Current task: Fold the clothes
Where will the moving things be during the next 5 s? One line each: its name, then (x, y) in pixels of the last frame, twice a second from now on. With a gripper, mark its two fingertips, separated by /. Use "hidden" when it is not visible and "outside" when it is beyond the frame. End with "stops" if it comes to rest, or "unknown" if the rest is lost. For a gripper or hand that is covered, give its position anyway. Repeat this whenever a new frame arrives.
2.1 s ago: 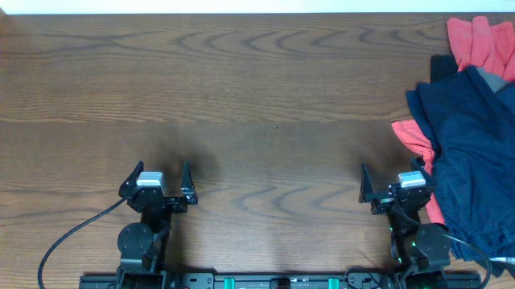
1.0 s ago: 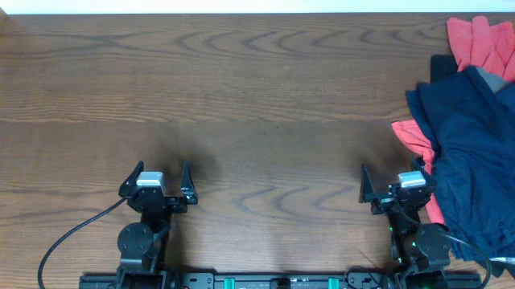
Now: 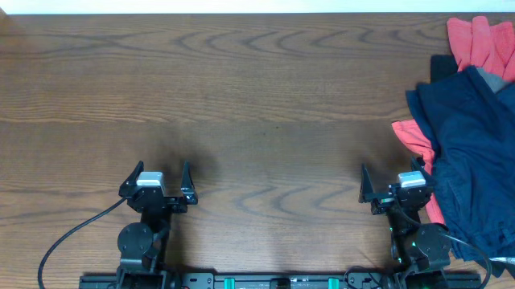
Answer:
robot's left gripper: (145, 163)/(187, 164) (145, 163)/(187, 164) (145, 163)/(187, 164) (145, 163)/(187, 164) (145, 163)/(187, 164) (145, 163)/(187, 164) (146, 165)/(186, 163) (155, 165)/(193, 164) (156, 165)/(196, 160) (156, 177)/(195, 171) (158, 169)/(197, 164)
robot's right gripper: (364, 165)/(409, 157) (364, 165)/(409, 157) (364, 165)/(409, 157) (364, 165)/(409, 157) (364, 165)/(409, 157) (364, 165)/(409, 157) (366, 163)/(411, 156) (369, 161)/(414, 156) (365, 149)/(408, 143) (400, 141)/(445, 152) (436, 128)/(477, 148)

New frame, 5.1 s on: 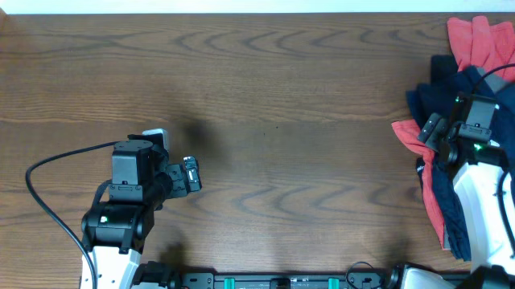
navy blue shorts: (475, 157) (471, 157) (468, 158) (464, 159) (388, 142) (312, 133) (298, 135) (281, 138) (265, 141) (255, 140) (248, 138)
robot's left gripper: (158, 169)/(197, 164) (158, 169)/(198, 164) (158, 169)/(197, 164) (158, 167)/(197, 162) (158, 167)/(197, 162) (163, 165)/(202, 161) (201, 184)/(232, 170) (246, 208)/(267, 195) (194, 180)/(195, 180) (130, 173)/(161, 145) (205, 209)/(234, 190)
robot's right gripper: (436, 128)/(477, 148) (430, 141)/(467, 158) (451, 148)/(451, 148) (402, 121)/(402, 121) (294, 109)/(294, 109) (257, 108)/(294, 101) (363, 114)/(405, 123) (374, 121)/(416, 132) (369, 133)/(412, 140) stops

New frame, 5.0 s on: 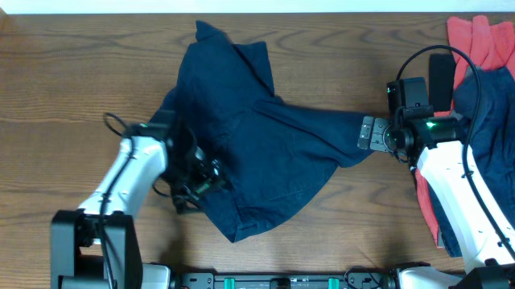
navy blue shorts: (248, 138) (245, 138) (233, 153) (227, 159) (226, 144) (228, 146) (231, 159) (233, 164) (235, 163) (241, 157) (248, 153)
robot's left gripper: (205, 209)/(234, 190) (251, 201)/(252, 200) (189, 218)/(190, 217) (185, 218)/(186, 218) (183, 211)/(184, 211) (174, 203)/(174, 202) (161, 228)/(183, 210) (148, 194)/(174, 171) (163, 187)/(182, 170) (177, 180)/(177, 179) (161, 180)/(162, 179)
robot's right gripper: (367, 134)/(409, 141) (367, 135)/(409, 142) (357, 145)/(395, 150) (334, 173)/(357, 176) (337, 174)/(337, 174) (374, 136)/(374, 136) (368, 150)/(385, 153) (338, 136)/(357, 137) (329, 143)/(341, 144) (334, 147)/(334, 147) (372, 133)/(372, 133)

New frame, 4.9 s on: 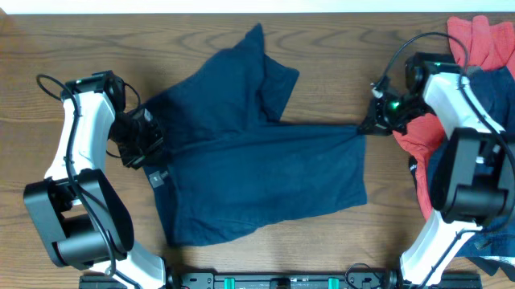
navy blue shorts: (245, 153) (253, 155) (261, 157) (261, 158) (256, 162) (244, 173) (244, 173) (244, 173) (251, 167) (260, 165) (269, 164)
robot's left gripper: (169, 164)/(170, 164) (156, 189)/(156, 189) (180, 172)/(199, 159) (201, 182)/(215, 173) (189, 199)/(190, 198) (172, 193)/(172, 193) (172, 196)/(173, 195) (172, 195)/(173, 195) (163, 192)/(163, 191) (164, 176)/(166, 175) (186, 178)/(201, 167)
robot's right gripper: (361, 131)/(361, 131) (369, 128)/(389, 133) (357, 121)/(381, 125) (358, 122)/(381, 126) (352, 108)/(374, 112) (296, 86)/(320, 83) (279, 90)/(301, 86) (291, 95)/(291, 95) (333, 103)/(333, 103) (356, 103)/(356, 103) (350, 106)/(365, 109)

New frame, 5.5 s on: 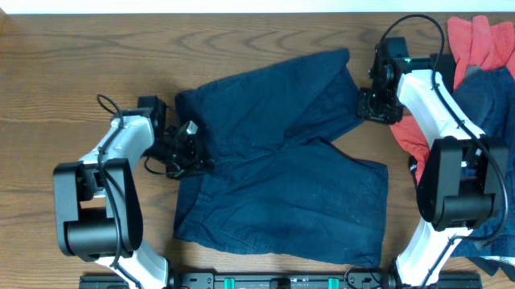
navy blue shorts: (279, 162) (259, 163) (252, 165) (252, 165) (252, 165) (252, 165) (252, 165) (252, 165) (252, 165) (250, 166) (246, 166)
robot's left gripper: (212, 169)/(213, 169) (181, 160)/(182, 160) (167, 162)/(168, 161) (166, 163)/(167, 163) (166, 165)/(167, 165) (166, 165)/(167, 165) (148, 167)/(149, 167) (169, 162)/(190, 148) (178, 166)/(191, 157) (177, 160)/(190, 151) (186, 157)/(187, 156)
robot's right gripper: (358, 117)/(375, 121) (358, 130)/(376, 133) (355, 107)/(368, 111) (340, 94)/(340, 94) (339, 93)/(339, 93) (339, 97)/(339, 97) stops

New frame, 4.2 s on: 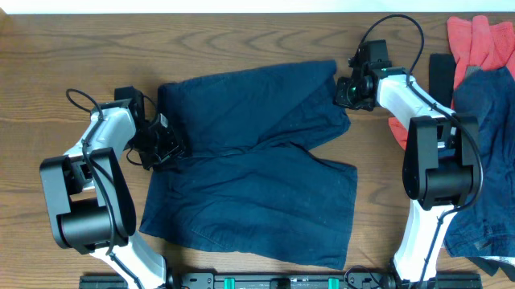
navy blue shorts: (252, 165) (248, 166) (245, 167) (241, 166) (239, 166) (239, 166) (239, 166) (239, 166) (244, 155) (253, 136) (253, 136)
robot's left gripper: (177, 164)/(190, 155) (184, 155)/(191, 151) (176, 158)/(177, 157) (161, 154)/(162, 154) (156, 152)/(157, 151) (143, 156)/(155, 149) (137, 163)/(159, 150) (160, 197)/(181, 186) (162, 180)/(181, 170) (172, 158)/(189, 146) (164, 198)/(186, 178)
robot's right gripper: (340, 100)/(340, 100) (340, 100)/(340, 100) (340, 102)/(340, 102) (340, 102)/(340, 102) (340, 104)/(340, 104) (349, 107)/(361, 110) (347, 130)/(374, 134) (316, 179)/(340, 180) (323, 159)/(323, 159) (337, 119)/(350, 122) (344, 147)/(377, 168)

